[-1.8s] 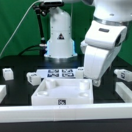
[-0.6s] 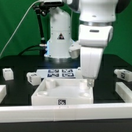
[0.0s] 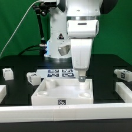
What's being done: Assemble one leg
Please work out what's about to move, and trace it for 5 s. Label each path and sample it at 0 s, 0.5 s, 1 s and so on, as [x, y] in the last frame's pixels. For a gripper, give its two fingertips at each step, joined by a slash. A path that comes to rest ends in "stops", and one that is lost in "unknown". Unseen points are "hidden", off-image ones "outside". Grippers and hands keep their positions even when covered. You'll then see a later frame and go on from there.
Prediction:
white square tabletop: [65, 91] [65, 91] [65, 91] [65, 91] [64, 92] [64, 92] [72, 94] [82, 94] [93, 95] [96, 95] [96, 95]
gripper: [82, 81]/[83, 73] [79, 80]/[80, 73] [73, 84]/[75, 77] [71, 88]/[74, 81] [72, 85]/[73, 84] [72, 85]/[73, 84] [74, 86]/[74, 85] [75, 86]/[75, 86] [92, 87]/[92, 86] [95, 87]/[95, 86] [97, 90]/[93, 84]

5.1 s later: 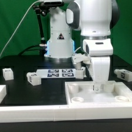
white table leg with tags: [124, 75] [124, 75] [124, 75] [124, 75] [124, 75] [124, 75] [124, 75] [124, 75] [124, 75] [124, 75] [122, 75]
gripper: [97, 91]/[93, 84] [98, 87]/[95, 80] [102, 70]/[102, 66] [100, 71]/[106, 67] [115, 69]/[127, 66] [122, 70]/outside [121, 68]/outside [122, 73]/outside [121, 78]/outside [121, 78]/[131, 77] [123, 78]/[129, 77]

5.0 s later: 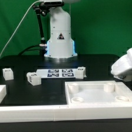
white table leg with tags: [122, 75] [115, 64] [110, 57] [108, 58] [96, 56] [90, 54] [103, 55] [106, 55] [114, 60] [116, 66] [119, 72]
gripper: [123, 78]/[129, 77] [121, 71]/[127, 70] [107, 56]/[113, 54] [110, 59]/[116, 58] [96, 54]/[102, 53] [88, 50]/[95, 50] [103, 51]/[111, 50] [103, 52]/[112, 50] [111, 57]/[121, 55] [105, 58]/[114, 58] [113, 66]/[123, 65]

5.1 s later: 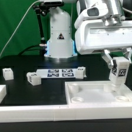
white square tabletop: [96, 95] [96, 95] [96, 95] [95, 95] [94, 95] [93, 95] [93, 95] [93, 95] [93, 95] [93, 95] [95, 95]
white table leg with tags: [119, 73] [122, 74] [123, 78] [123, 83] [123, 85] stops
gripper: [115, 67]/[125, 66] [115, 68]/[125, 67] [120, 73]/[130, 72] [120, 79]/[130, 78] [117, 79]/[127, 78] [112, 82]/outside [111, 82]/outside [113, 72]/outside [115, 76]/outside [114, 81]/outside [115, 81]/[131, 76]

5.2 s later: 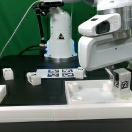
white table leg with tags: [122, 84] [121, 84] [119, 85] [121, 85] stops
gripper: [117, 80]/[128, 77] [116, 80]/[127, 78] [114, 79]/[126, 79] [118, 78]/[127, 80] [109, 78]/outside [108, 80]/outside [112, 81]/[131, 77] [116, 80]/[127, 78] [115, 79]/[127, 79] [115, 79]/[124, 80] [110, 79]/[131, 80]

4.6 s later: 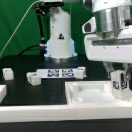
gripper: [115, 79]/[124, 80] [109, 79]/outside [109, 80]/outside [109, 82]/[130, 78] [114, 81]/[125, 79] [116, 80]/[128, 80] [117, 80]/[127, 81] [115, 79]/[129, 82] [110, 80]/outside [109, 82]/outside [114, 82]/[130, 81]

